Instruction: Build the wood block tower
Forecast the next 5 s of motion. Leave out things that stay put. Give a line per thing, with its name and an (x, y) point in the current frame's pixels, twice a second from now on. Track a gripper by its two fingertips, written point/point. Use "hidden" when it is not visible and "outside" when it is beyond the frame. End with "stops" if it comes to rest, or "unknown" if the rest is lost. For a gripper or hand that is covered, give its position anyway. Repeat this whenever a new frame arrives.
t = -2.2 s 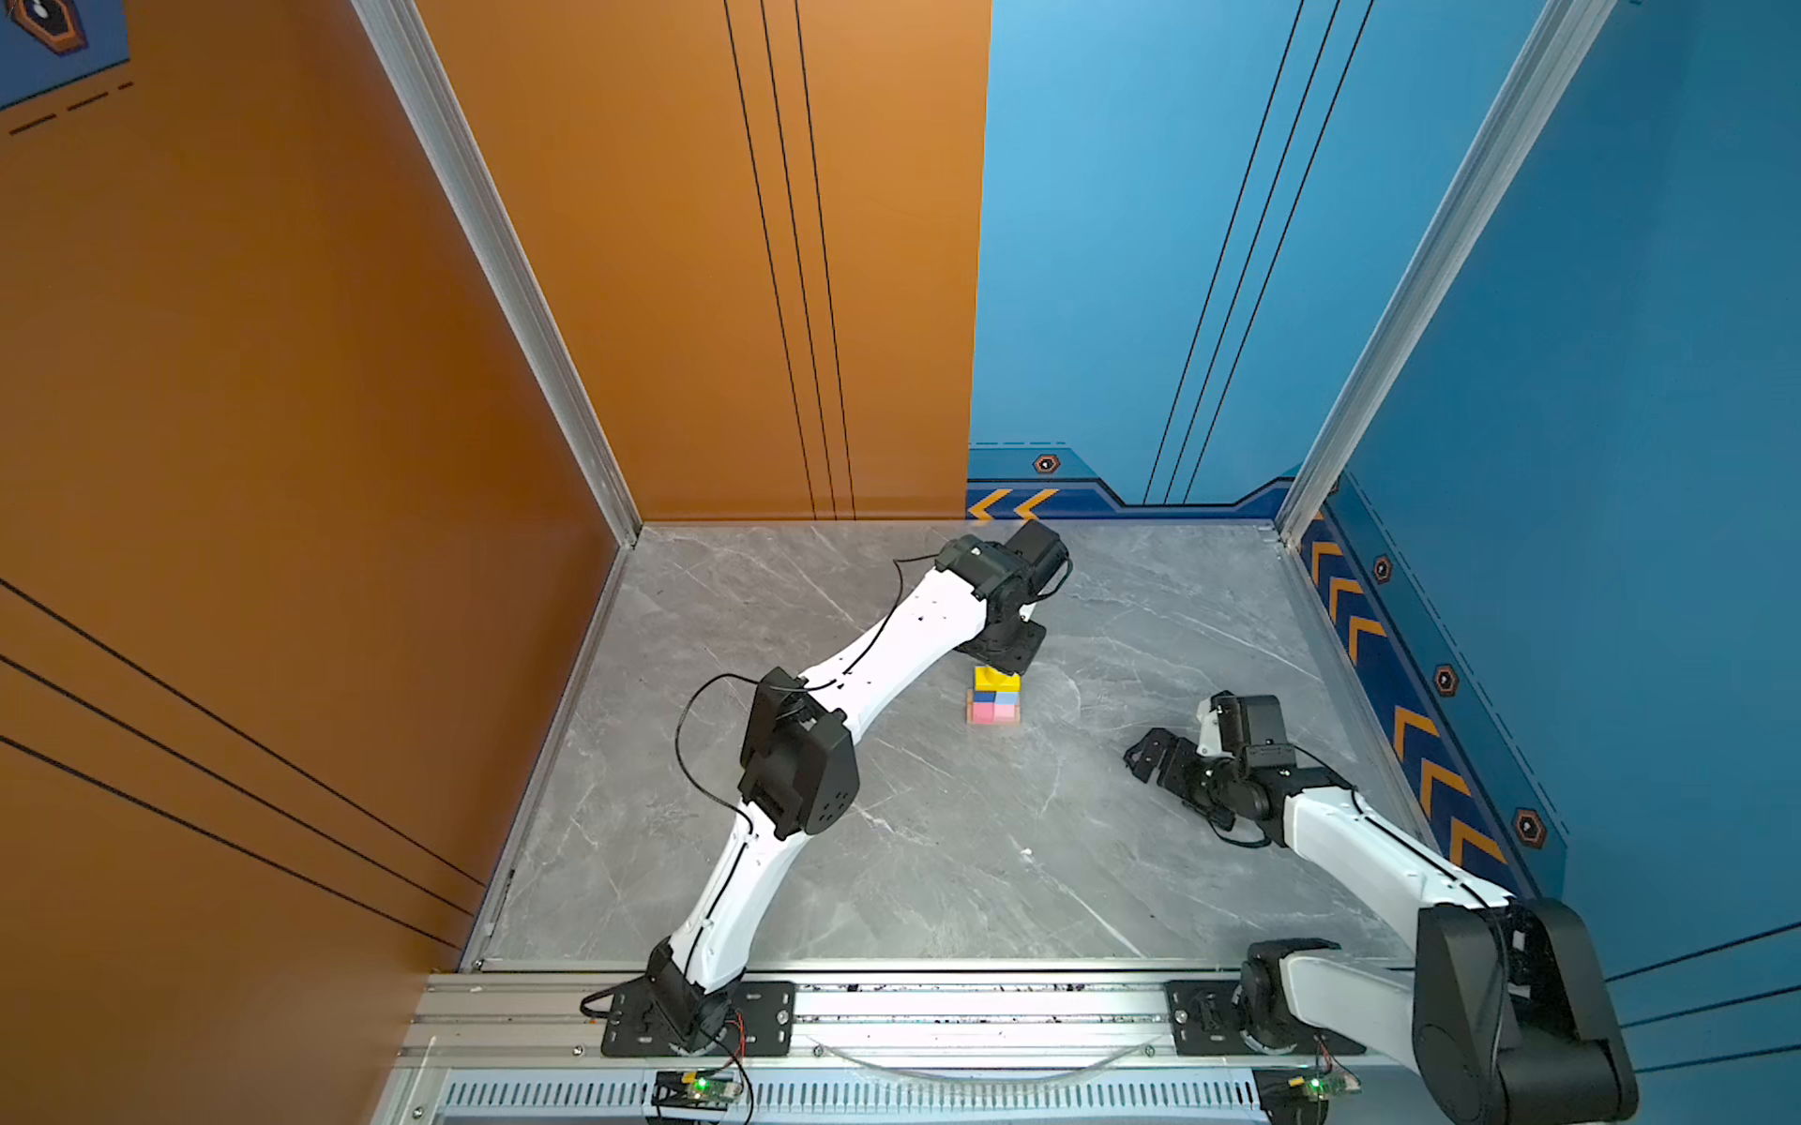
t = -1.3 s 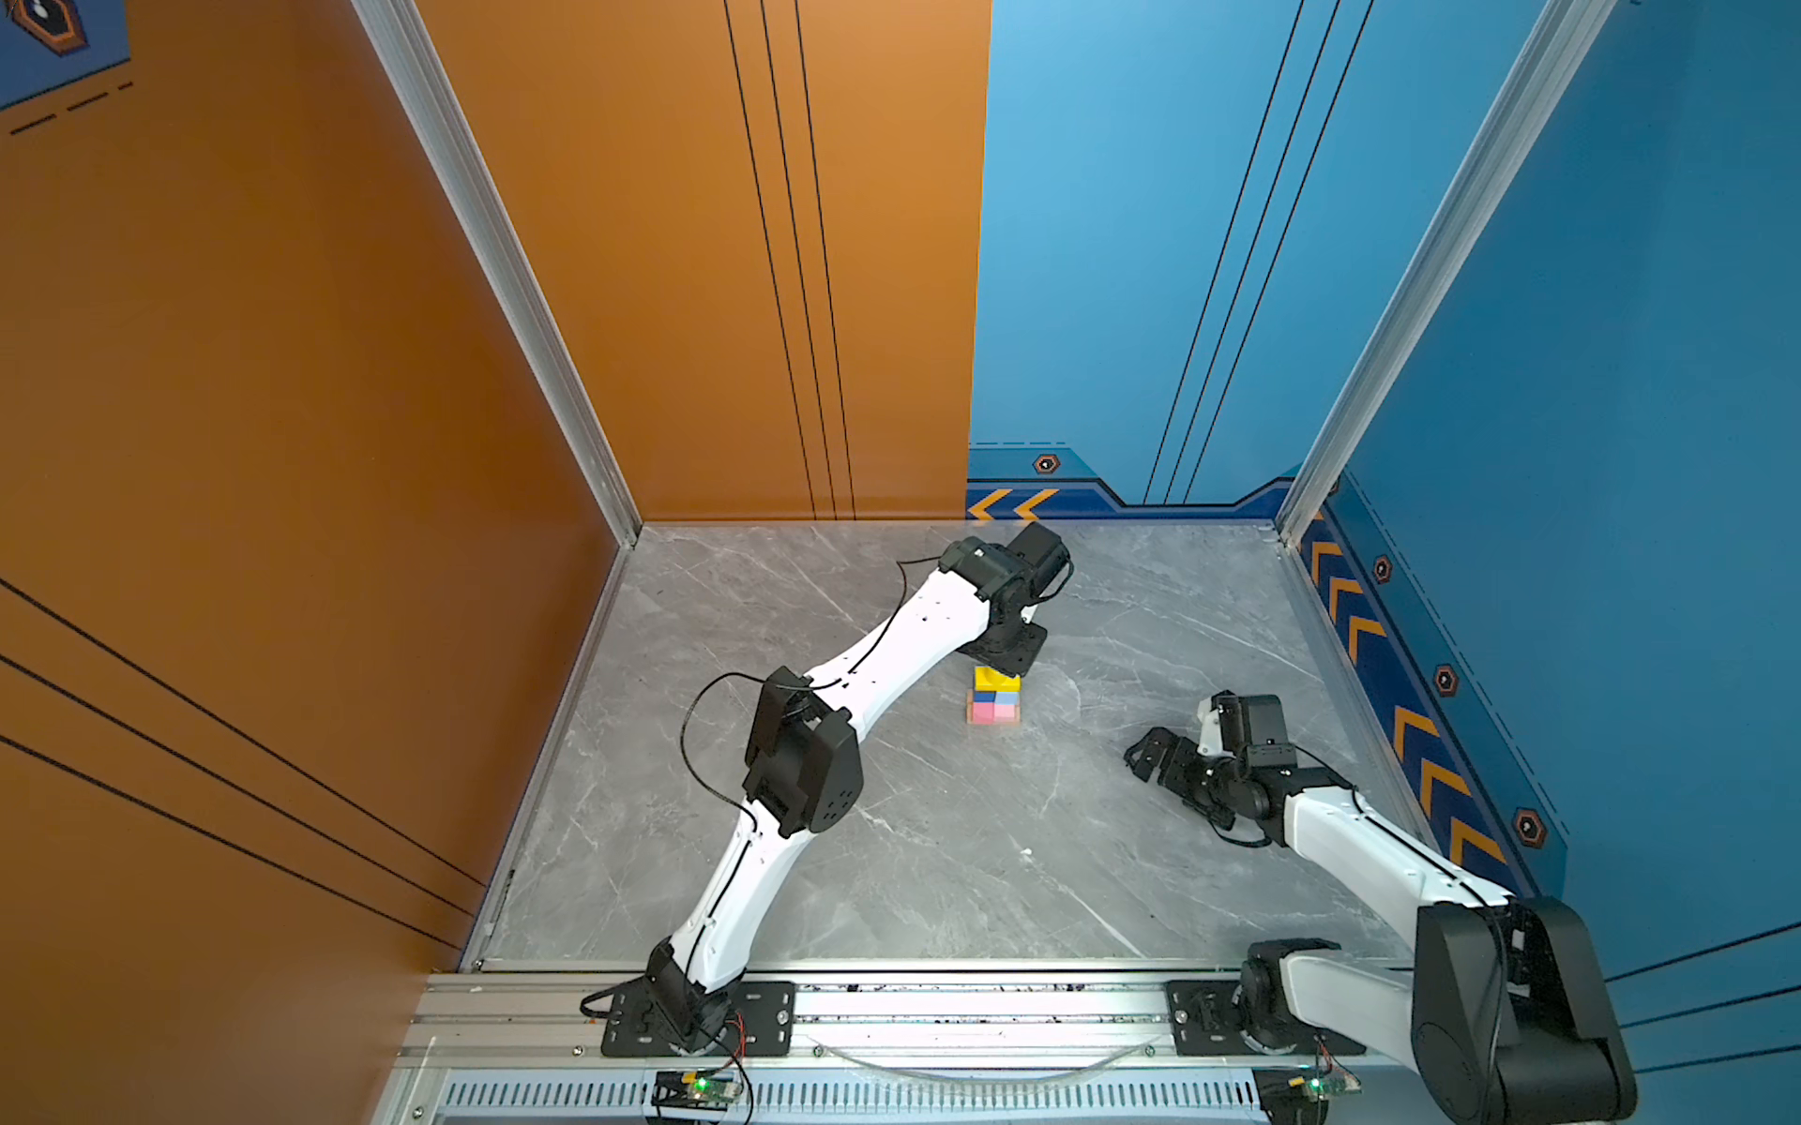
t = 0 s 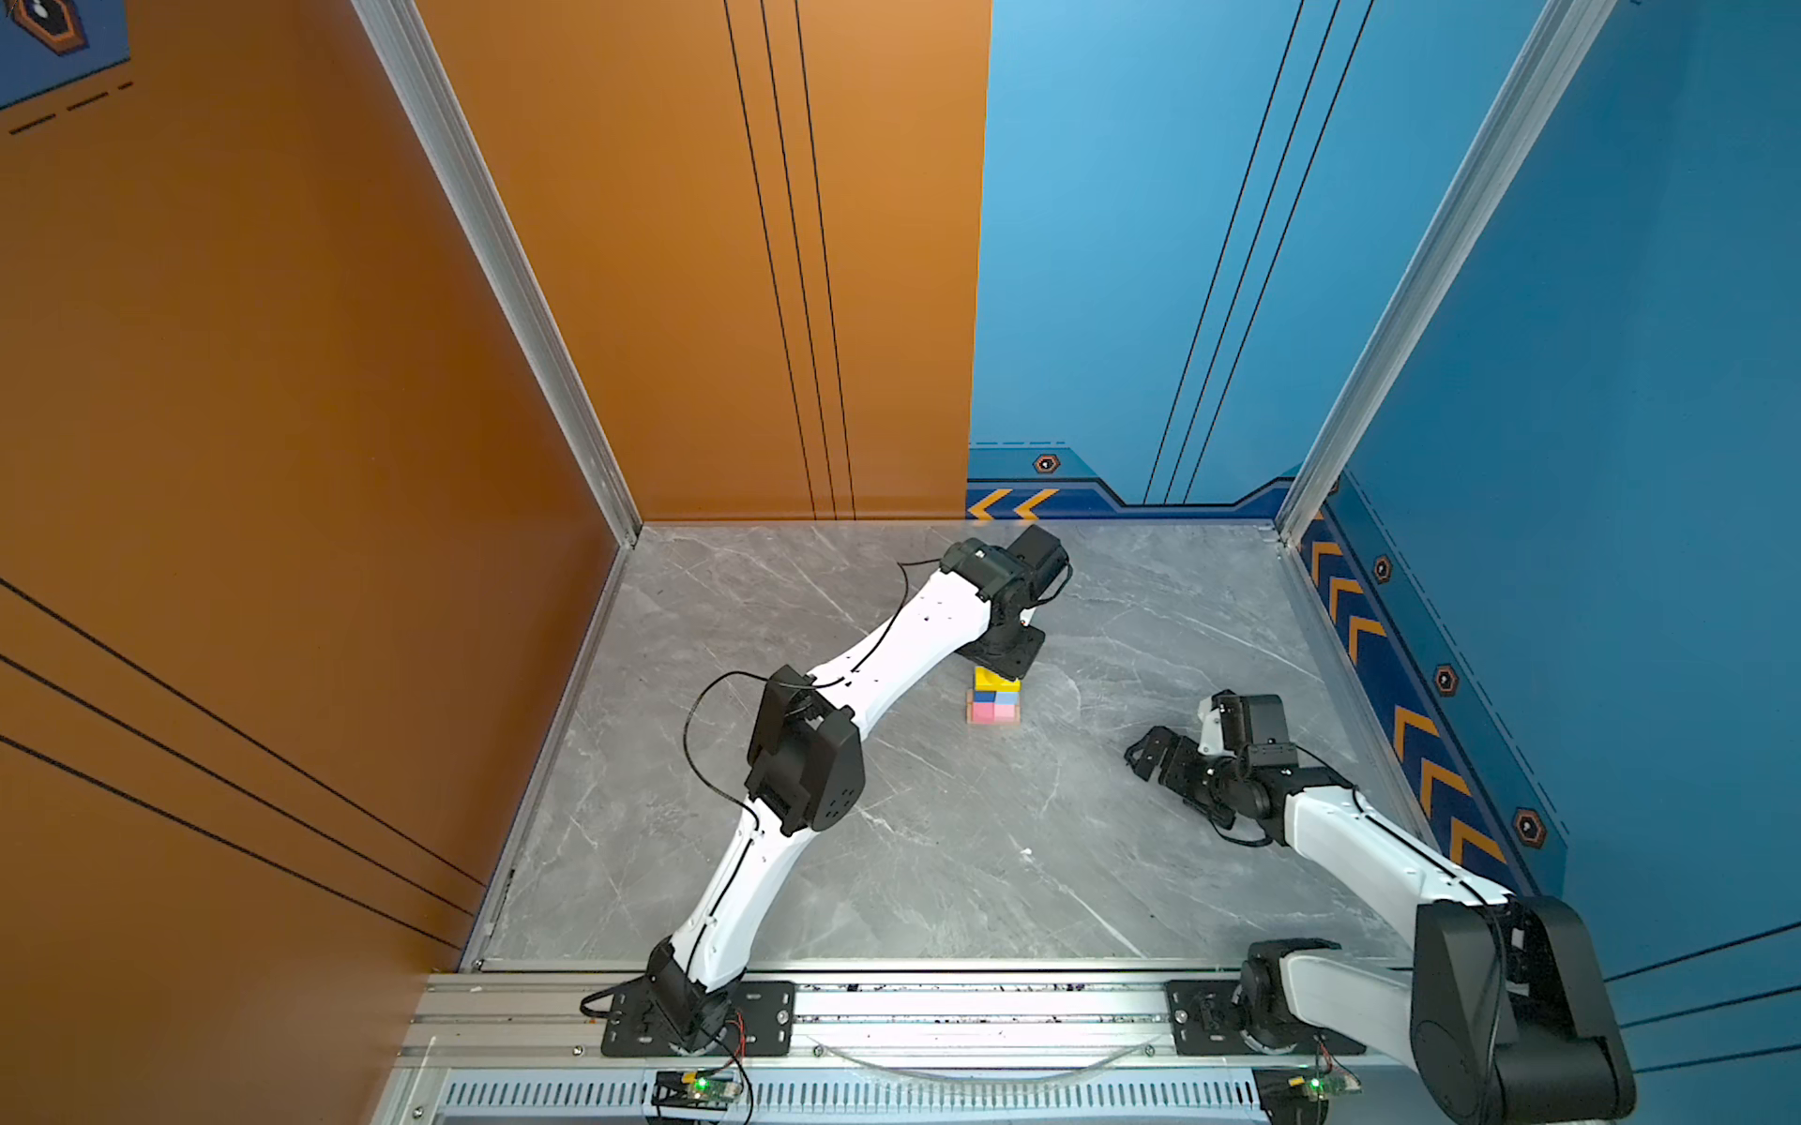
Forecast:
robot's left gripper: (988, 657)/(1011, 668) (986, 657)/(1009, 668) (978, 653)/(1017, 672) (968, 648)/(1027, 678) (968, 648)/(1028, 678) (953, 641)/(1016, 668) (908, 649)/(932, 650) (921, 669)/(921, 669) (932, 676)/(932, 676) stops
robot's right gripper: (1127, 755)/(1182, 790) (1127, 755)/(1182, 790) (1127, 755)/(1182, 790) (1127, 755)/(1182, 790) (1128, 755)/(1182, 790) (1133, 759)/(1189, 794) (1154, 749)/(1174, 762) (1125, 727)/(1126, 728) (1074, 692)/(1075, 693) (1046, 682)/(1046, 683) (1033, 671)/(1034, 671)

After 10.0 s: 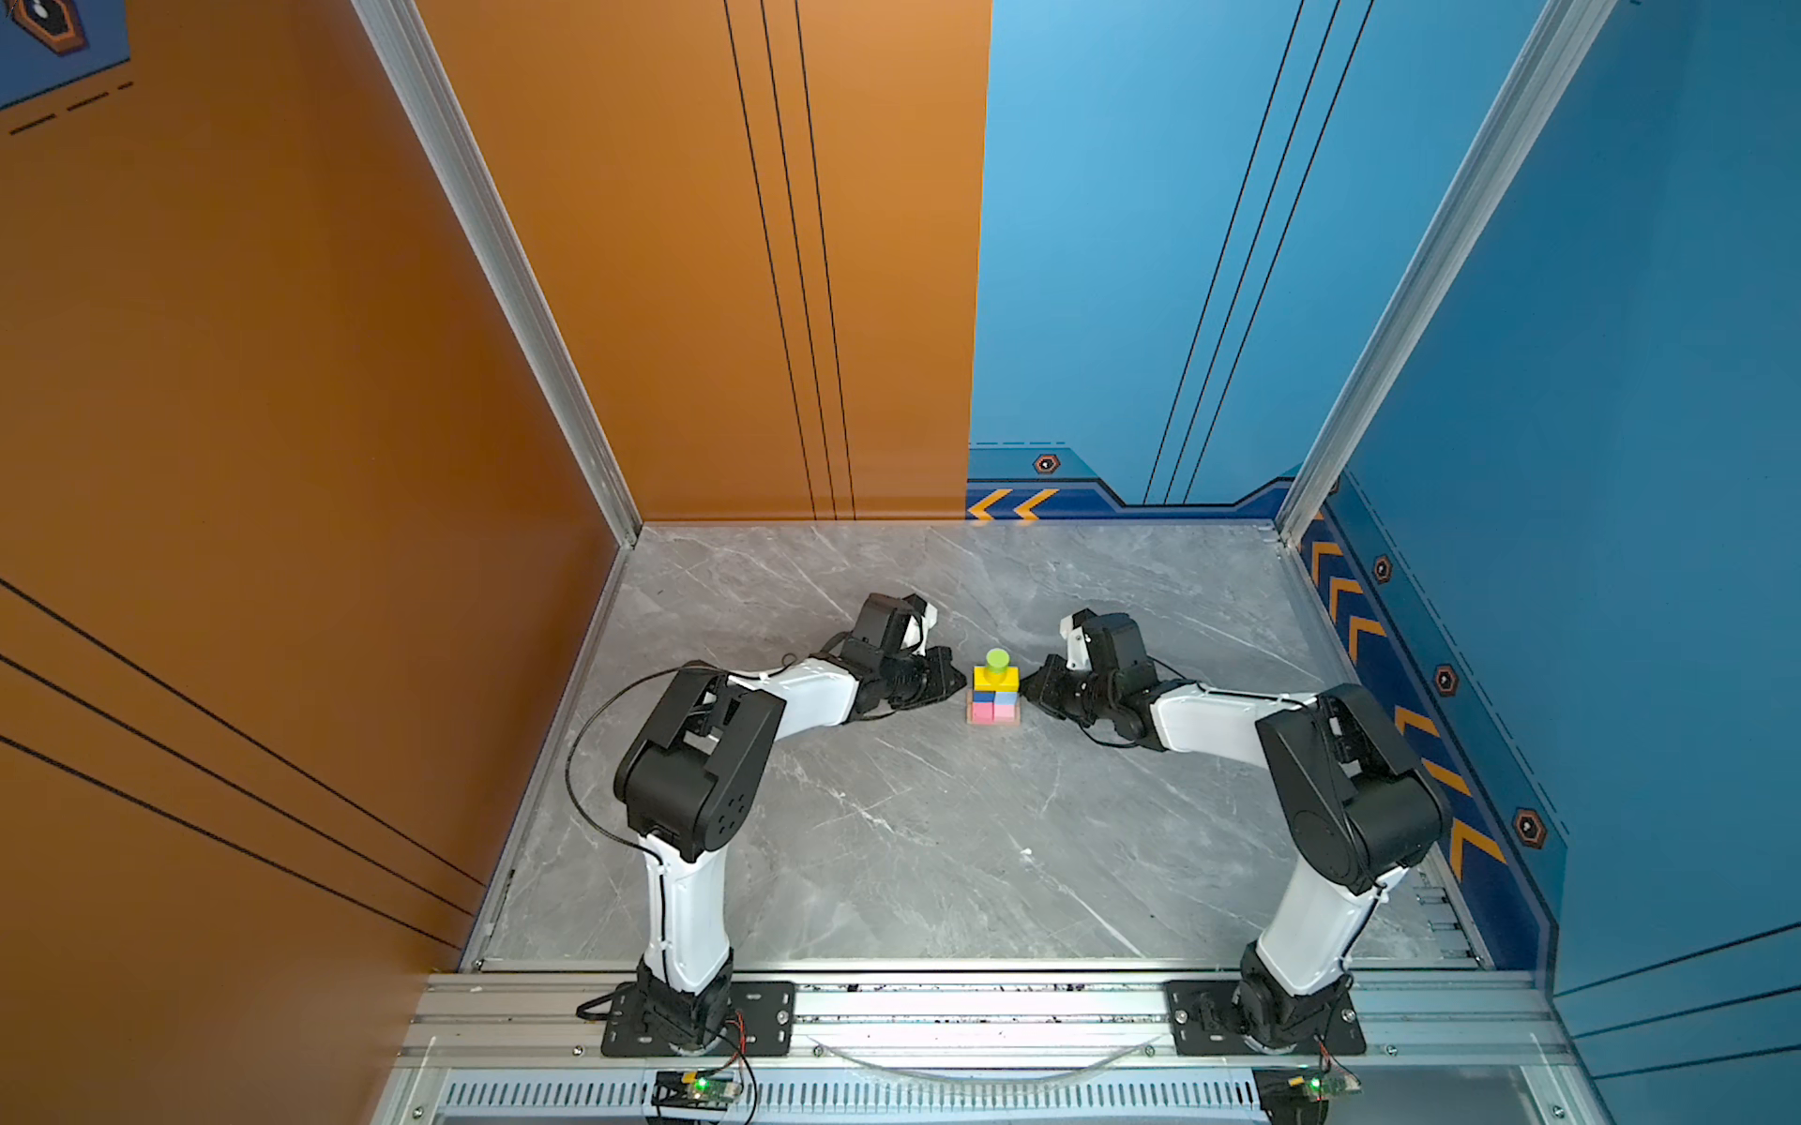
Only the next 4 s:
robot's left gripper: (967, 683)/(967, 682) (967, 683)/(967, 683) (941, 671)/(941, 671) (836, 649)/(866, 641) (701, 696)/(771, 678) (683, 716)/(753, 705) (705, 703)/(773, 699) (712, 687)/(779, 686) (713, 683)/(780, 683)
robot's right gripper: (1018, 686)/(1019, 687) (1018, 686)/(1019, 687) (1044, 685)/(1045, 686) (1121, 655)/(1137, 664) (1197, 671)/(1259, 703) (1208, 687)/(1277, 713) (1167, 683)/(1238, 686) stops

